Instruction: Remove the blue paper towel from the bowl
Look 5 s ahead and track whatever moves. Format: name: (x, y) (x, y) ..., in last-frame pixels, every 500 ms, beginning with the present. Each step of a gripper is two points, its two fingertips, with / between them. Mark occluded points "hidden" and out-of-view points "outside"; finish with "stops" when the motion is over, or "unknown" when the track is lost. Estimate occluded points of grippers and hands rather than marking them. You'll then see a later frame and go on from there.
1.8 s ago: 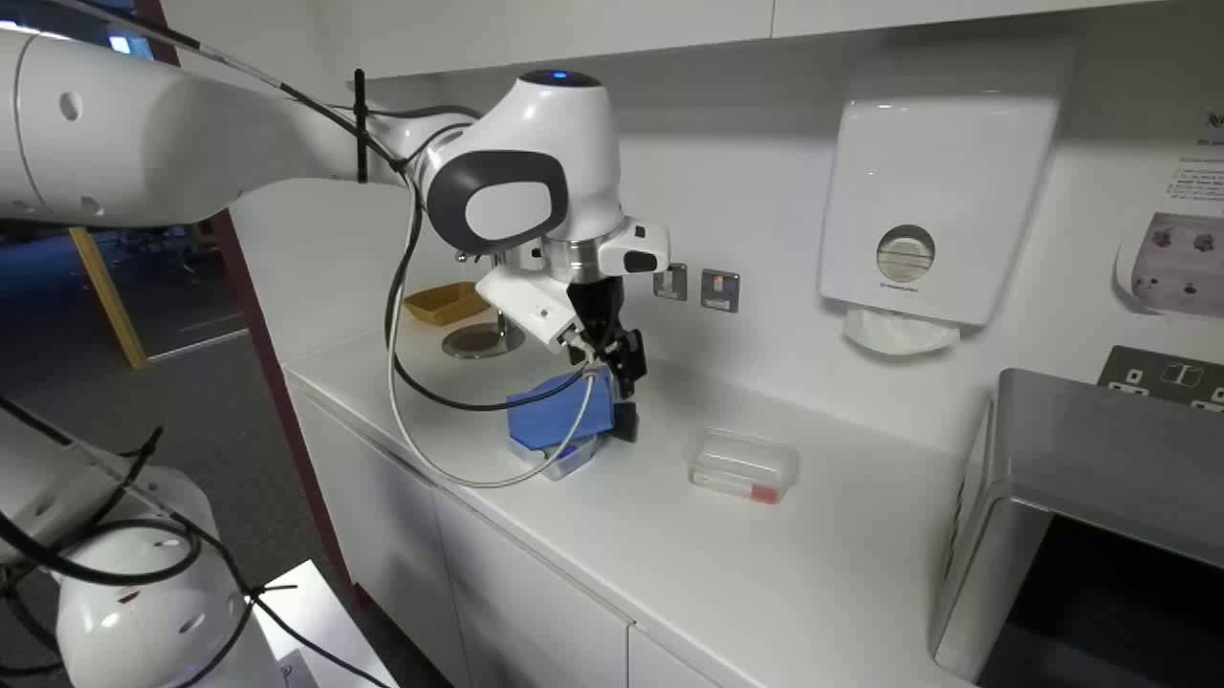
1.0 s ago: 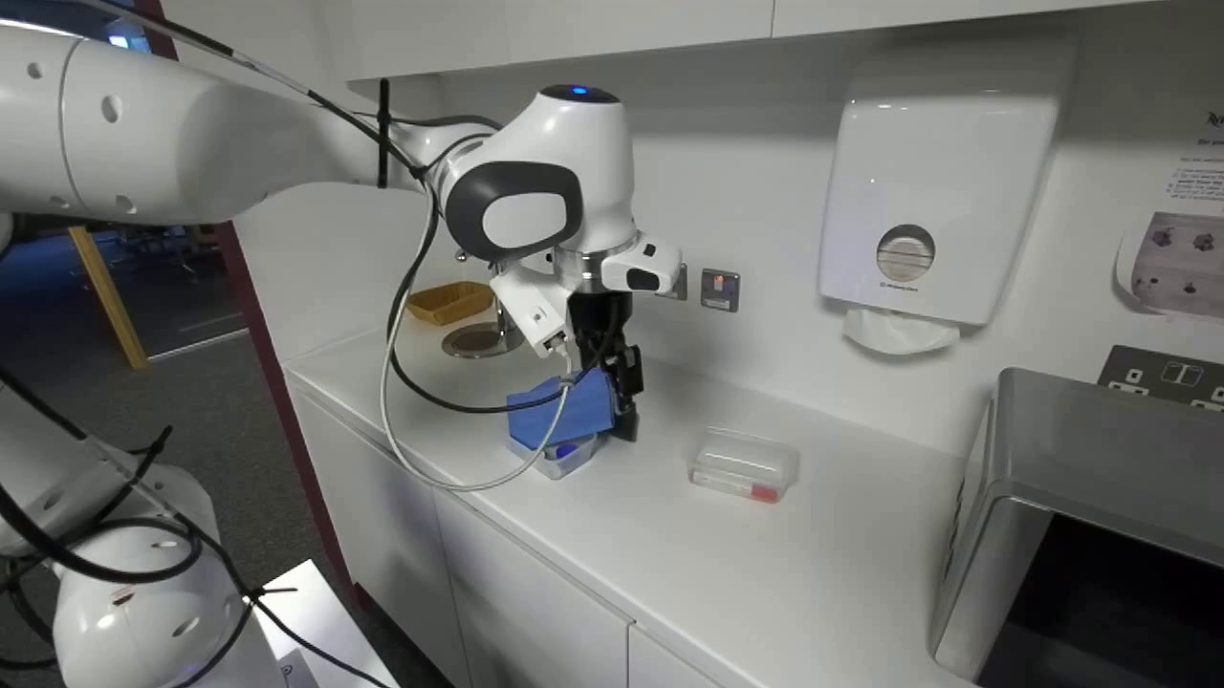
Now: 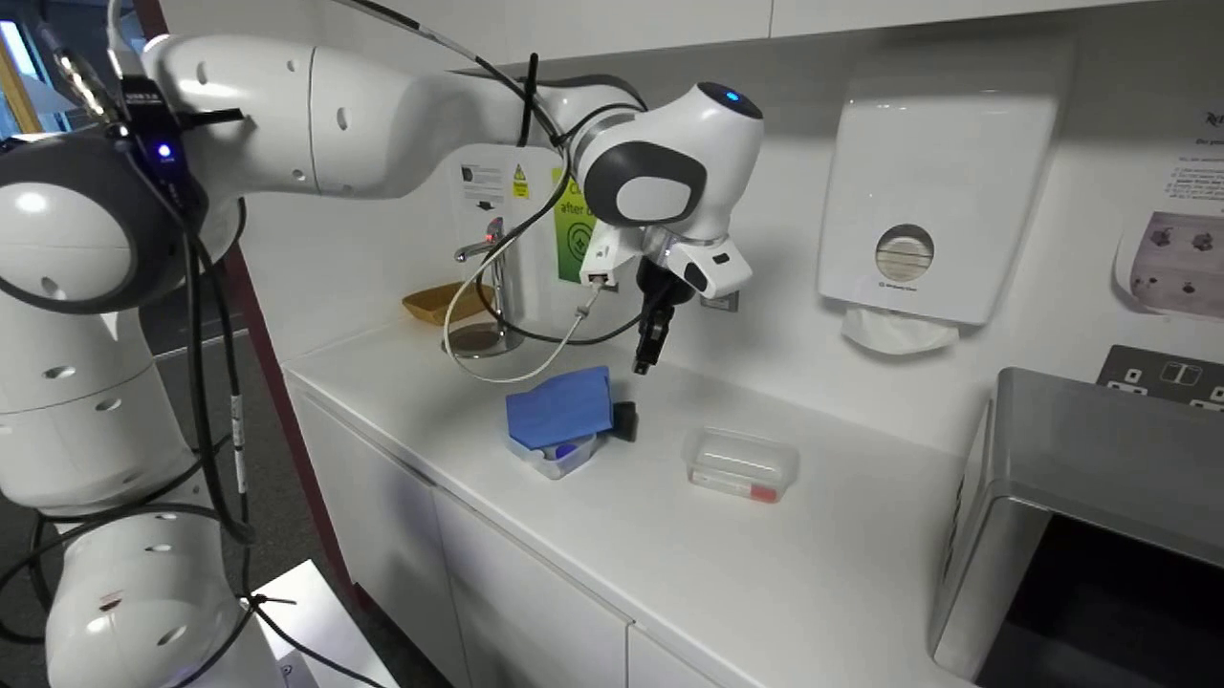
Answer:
gripper: (640, 374)/(646, 332) (640, 373)/(644, 331) (640, 377)/(646, 336) (644, 401)/(661, 370) (607, 382)/(627, 356) (582, 377)/(601, 360) (582, 383)/(601, 371) (582, 385)/(601, 372) (586, 395)/(606, 384) stops

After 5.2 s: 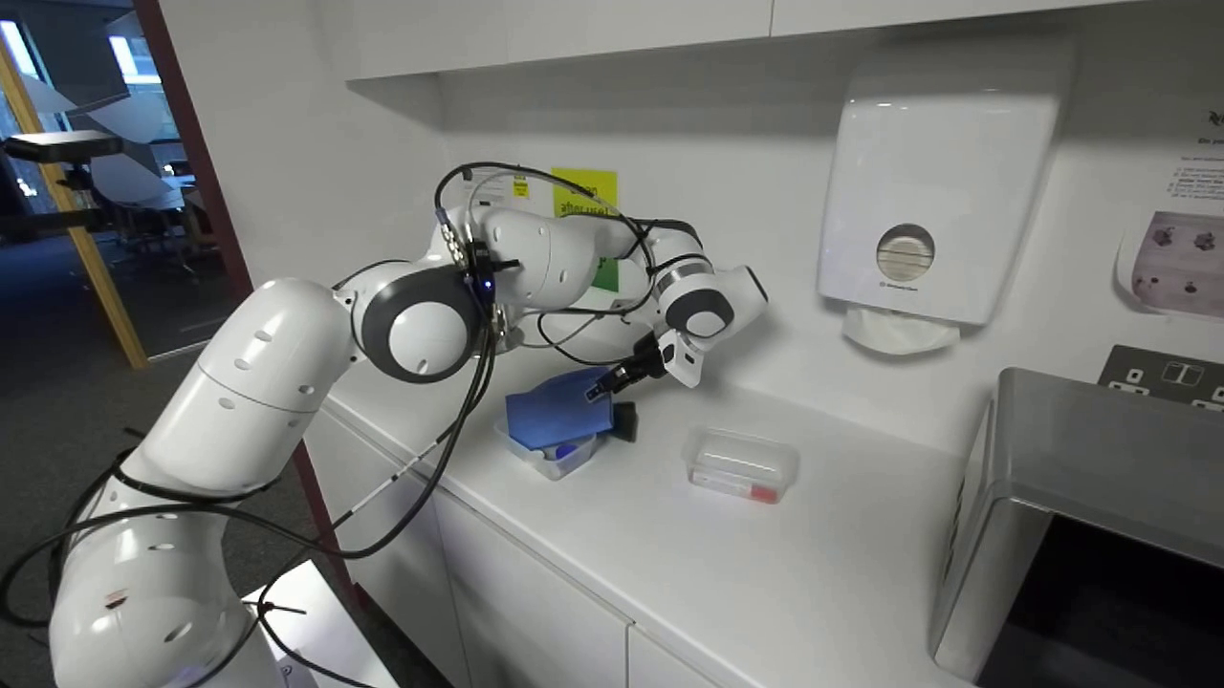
blue paper towel: (560, 409) (561, 408) (560, 401) (541, 382) (523, 364) (517, 357) (536, 374) (555, 391) (564, 400) stops
gripper: (587, 401)/(610, 393) (587, 409)/(603, 403) (591, 390)/(594, 389) (579, 364)/(580, 364) (548, 341)/(549, 341) (533, 344)/(533, 344) (548, 367)/(549, 367) (587, 374)/(591, 371) (594, 374)/(605, 360) (560, 368)/(571, 351) (526, 384)/(535, 369)

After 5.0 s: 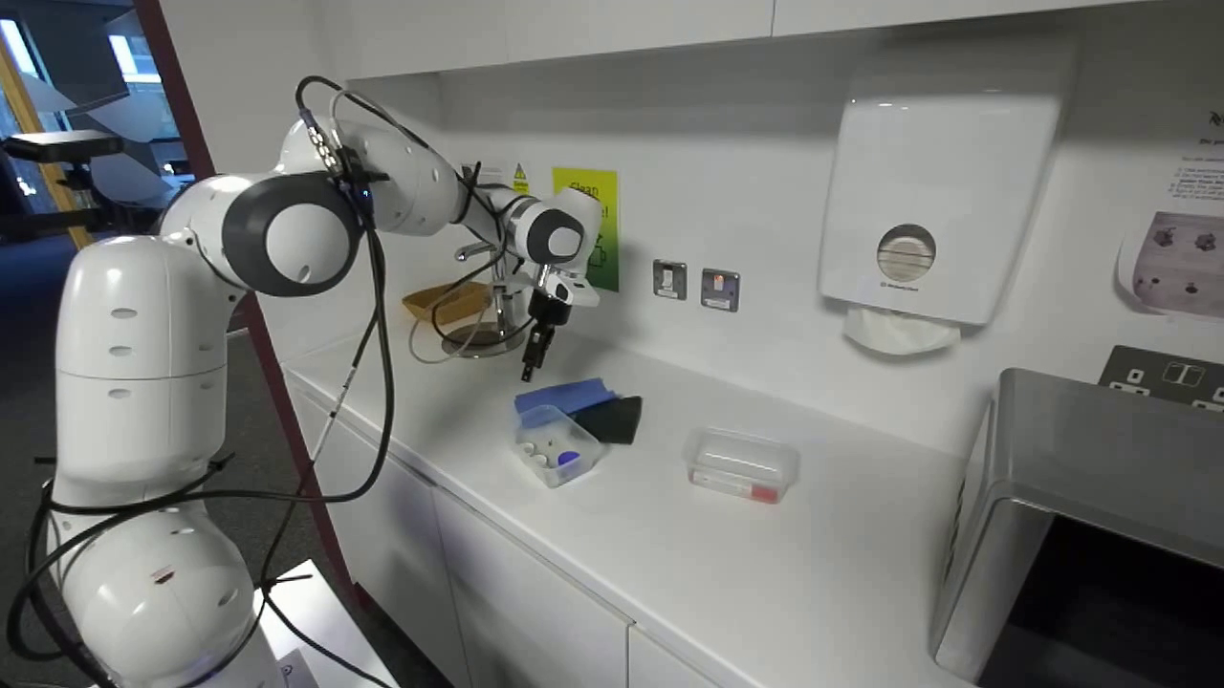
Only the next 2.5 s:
gripper: (526, 384)/(535, 369) (496, 402)/(504, 387) (494, 403)/(503, 388) (490, 414)/(497, 400) (464, 415)/(468, 398) (453, 405)/(457, 382)

